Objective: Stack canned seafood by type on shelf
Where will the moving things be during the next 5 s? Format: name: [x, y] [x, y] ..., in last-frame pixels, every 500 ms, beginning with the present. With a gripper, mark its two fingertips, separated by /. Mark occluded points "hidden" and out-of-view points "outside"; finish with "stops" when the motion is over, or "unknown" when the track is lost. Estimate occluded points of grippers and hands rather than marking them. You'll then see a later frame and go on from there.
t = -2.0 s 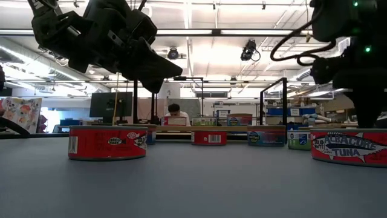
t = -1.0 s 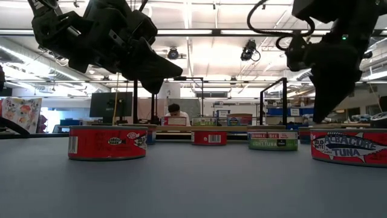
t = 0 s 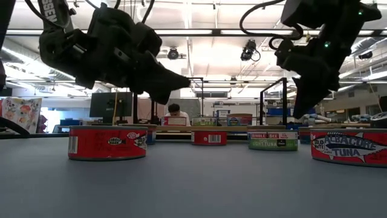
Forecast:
green Bumble Bee tuna can: [273, 140] [273, 140] [261, 140] [235, 141] [222, 141] [217, 141] [209, 142] [211, 142] [215, 142] [220, 142] [227, 142]
robot's left gripper: [189, 82]/[188, 82] [190, 86]/[190, 86] [191, 87]/[191, 87] [192, 86]/[192, 86] [191, 100]/[191, 100] [193, 115]/[193, 115] [192, 118]/[192, 117] [192, 114]/[192, 114] [197, 125]/[197, 125] [205, 133]/[205, 133] [206, 130]/[206, 130]
robot's right gripper: [296, 118]/[296, 118] [294, 131]/[294, 131] [280, 132]/[280, 132] [259, 123]/[259, 123] [271, 144]/[271, 144] [237, 131]/[237, 131] [220, 100]/[219, 102] [220, 130]/[216, 127] [225, 107]/[220, 106] [236, 131]/[235, 130] [234, 107]/[233, 108]

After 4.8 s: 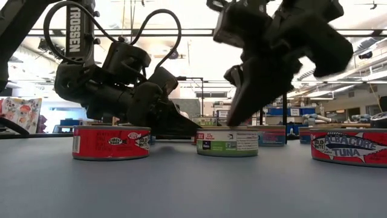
green Bumble Bee tuna can: [227, 142] [227, 142] [220, 136] [213, 125] [211, 123] [213, 124] [213, 124] [213, 124] [210, 91] [201, 87] [199, 102]
robot's left gripper: [205, 133]/[205, 133] [209, 112]/[209, 112] [214, 135]/[214, 135] [212, 138]/[212, 138] [212, 138]/[212, 137] [207, 135]/[207, 135] [195, 125]/[195, 125] [192, 122]/[191, 122] [183, 116]/[183, 116] stops
robot's right gripper: [231, 123]/[230, 123] [261, 132]/[260, 132] [245, 134]/[245, 134] [225, 97]/[225, 97] [218, 94]/[218, 95] [218, 76]/[216, 82] [215, 94]/[210, 97] [216, 108]/[213, 109] [212, 82]/[210, 78] [200, 82]/[200, 75] [201, 105]/[200, 98]

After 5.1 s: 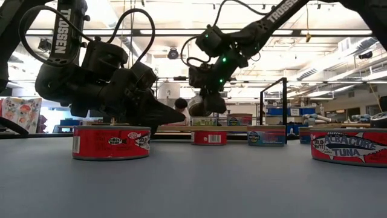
green Bumble Bee tuna can: [200, 106] [201, 108] [203, 108] [204, 109] [204, 113] stops
robot's right gripper: [201, 106]/[200, 99] [204, 112]/[202, 101] [206, 109]/[205, 98] [208, 112]/[207, 102] [210, 114]/[210, 103] [212, 88]/[212, 82] [217, 52]/[217, 52] [221, 35]/[221, 36] [271, 64]/[271, 66] [307, 114]/[309, 113] [306, 124]/[307, 119]

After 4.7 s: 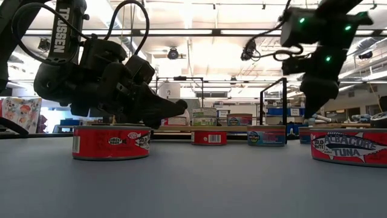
robot's right gripper: [307, 118]/[308, 115] [306, 124]/[307, 120] [306, 124]/[308, 122] [310, 102]/[311, 102] [328, 121]/[328, 121] [329, 128]/[330, 128] [327, 115]/[327, 115] [335, 130]/[335, 130] [341, 125]/[341, 125] [335, 116]/[335, 116] [337, 129]/[337, 129]

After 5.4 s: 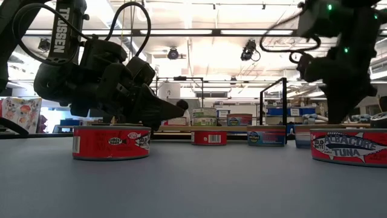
blue and red seafood can: [318, 137] [315, 137] [315, 137] [303, 133] [290, 132] [285, 135] [282, 138] [281, 138] [274, 131] [265, 125] [263, 125]
robot's right gripper: [333, 126]/[333, 126] [294, 76]/[295, 79] [305, 119]/[306, 118] [304, 130]/[304, 129] [275, 85]/[275, 85] [275, 81]/[275, 84] [283, 122]/[280, 122] [281, 128]/[280, 127] [271, 107]/[271, 107] [260, 81]/[260, 81] [265, 74]/[267, 79]

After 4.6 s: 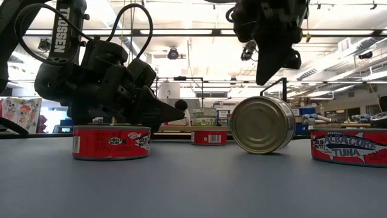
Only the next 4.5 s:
blue and red seafood can: [263, 125] [263, 125] [265, 125] [268, 124] [271, 124] [271, 124] [271, 123] [248, 88] [232, 77] [235, 93]
robot's right gripper: [260, 83]/[260, 83] [268, 74]/[272, 83] [266, 97]/[275, 104] [257, 97]/[269, 103] [258, 101]/[278, 110] [273, 108]/[288, 111] [276, 107]/[275, 107] [250, 70]/[249, 65] [236, 73]/[234, 64] [240, 94]/[236, 86]

